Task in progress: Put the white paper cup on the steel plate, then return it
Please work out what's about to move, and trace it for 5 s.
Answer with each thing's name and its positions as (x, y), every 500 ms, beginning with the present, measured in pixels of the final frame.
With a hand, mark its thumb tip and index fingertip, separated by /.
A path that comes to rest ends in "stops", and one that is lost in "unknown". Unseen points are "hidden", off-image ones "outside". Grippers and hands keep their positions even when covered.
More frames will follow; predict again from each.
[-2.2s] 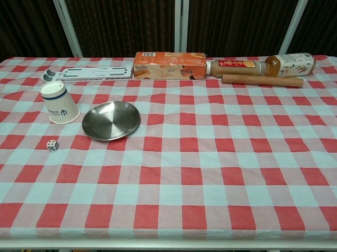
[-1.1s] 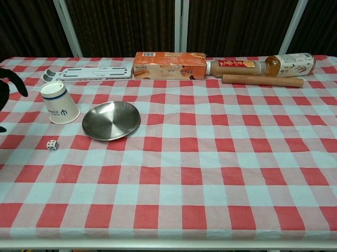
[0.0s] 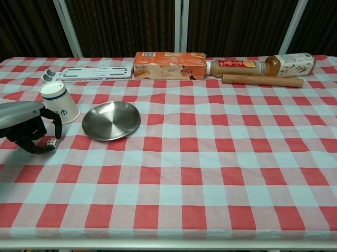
white die: (53, 143) (56, 139) (85, 118) (108, 114) (110, 113) (110, 113) (110, 113) (110, 113) (110, 113) hidden hidden
white paper cup: (60, 103) (60, 103) (60, 103) (60, 103) (60, 103) (60, 103) (60, 103) (57, 104) (86, 91) (108, 100) (111, 108)
black five-fingered robot hand: (53, 148)/(58, 137) (57, 144)/(61, 134) (85, 123)/(90, 114) (104, 120)/(115, 101) (77, 102)/(84, 78) (61, 97)/(63, 74) (65, 109)/(67, 87) (66, 100)/(61, 87) (95, 89)/(92, 74) (119, 100)/(118, 84) (123, 108)/(122, 93)

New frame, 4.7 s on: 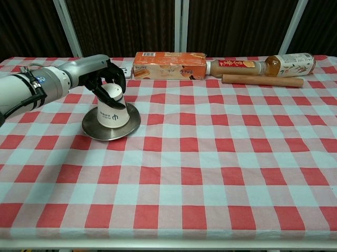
white paper cup: (113, 107) (110, 109) (108, 112) (107, 107) (103, 117) (107, 113) (106, 110) (104, 111) (104, 107) (82, 89) (76, 86)
black five-fingered robot hand: (125, 107)/(124, 91) (121, 109)/(121, 94) (119, 112)/(118, 97) (118, 106)/(117, 90) (114, 117)/(113, 101) (118, 113)/(117, 98) (116, 110)/(115, 95) (114, 111)/(113, 96) (114, 106)/(113, 90) (94, 86)/(90, 72) (76, 72)/(73, 45)

